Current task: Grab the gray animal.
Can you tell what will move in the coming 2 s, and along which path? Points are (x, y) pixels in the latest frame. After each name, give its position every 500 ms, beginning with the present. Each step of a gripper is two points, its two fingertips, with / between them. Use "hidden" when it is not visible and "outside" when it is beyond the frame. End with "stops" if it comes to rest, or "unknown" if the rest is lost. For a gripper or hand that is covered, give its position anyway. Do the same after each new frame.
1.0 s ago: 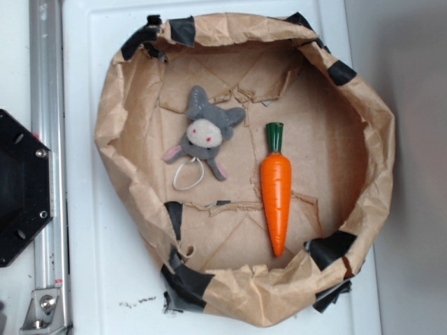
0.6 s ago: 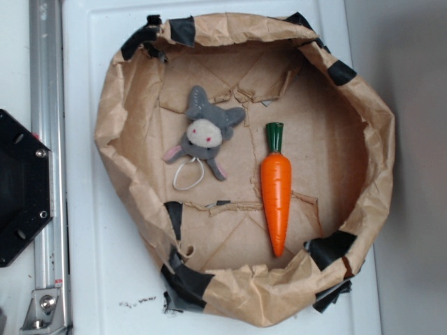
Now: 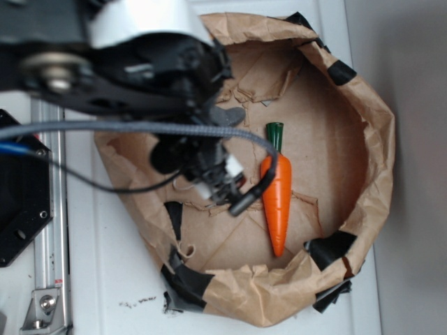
gray plush animal: (206, 131) (206, 131) (206, 131) (224, 153) (243, 174)
robot's right gripper: (165, 99)/(215, 165) (181, 95)/(234, 153) (197, 97)/(243, 144) (193, 105)/(229, 147) (222, 139)/(249, 181)

